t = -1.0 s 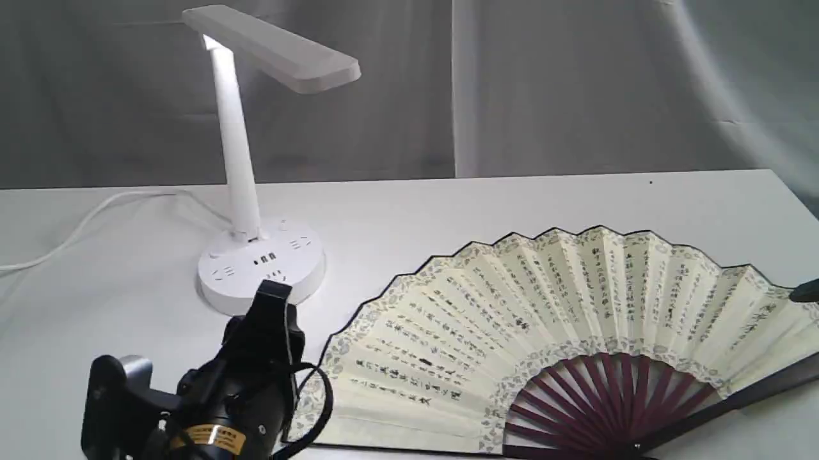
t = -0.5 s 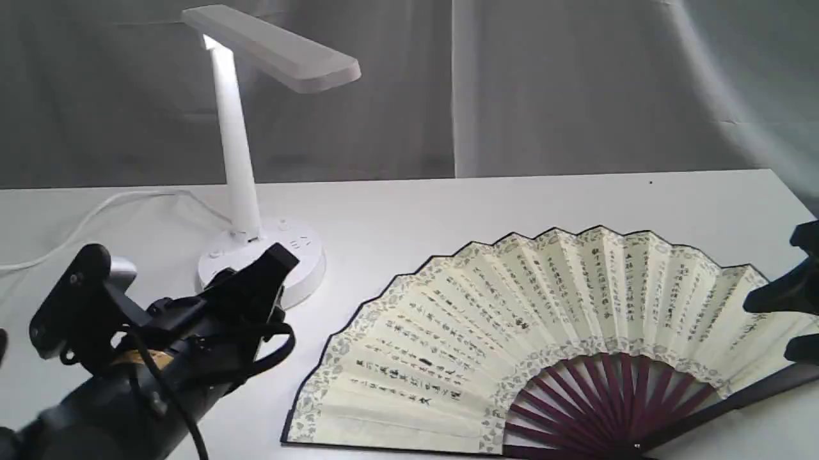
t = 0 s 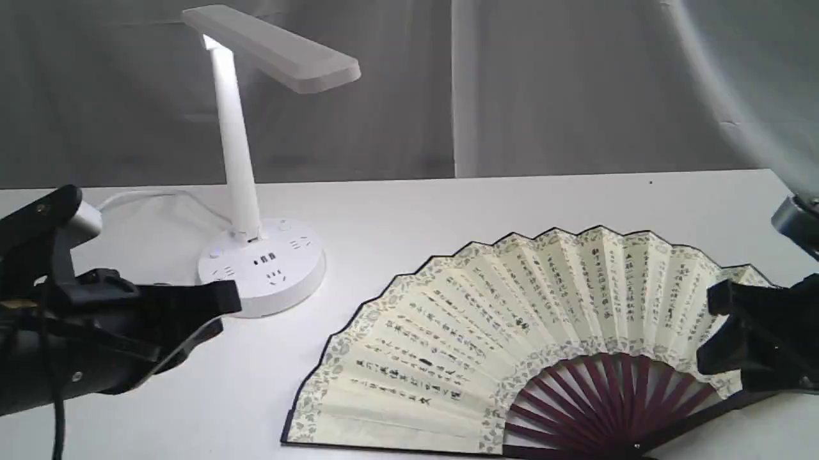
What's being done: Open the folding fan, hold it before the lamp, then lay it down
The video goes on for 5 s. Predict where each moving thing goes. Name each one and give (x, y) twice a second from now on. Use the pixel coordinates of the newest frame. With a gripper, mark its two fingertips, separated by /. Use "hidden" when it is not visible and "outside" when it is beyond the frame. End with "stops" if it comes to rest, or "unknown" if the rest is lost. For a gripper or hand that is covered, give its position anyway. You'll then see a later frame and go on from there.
robot's left gripper: (217, 317)/(229, 312) (106, 354)/(106, 354) (31, 370)/(31, 370) (31, 368)/(31, 368) (21, 370)/(21, 370) outside outside outside outside outside outside
robot's right gripper: (701, 360)/(745, 380) (739, 375)/(779, 385) (724, 368)/(757, 369) (754, 346)/(754, 346) (770, 348)/(770, 348) outside outside outside outside outside outside

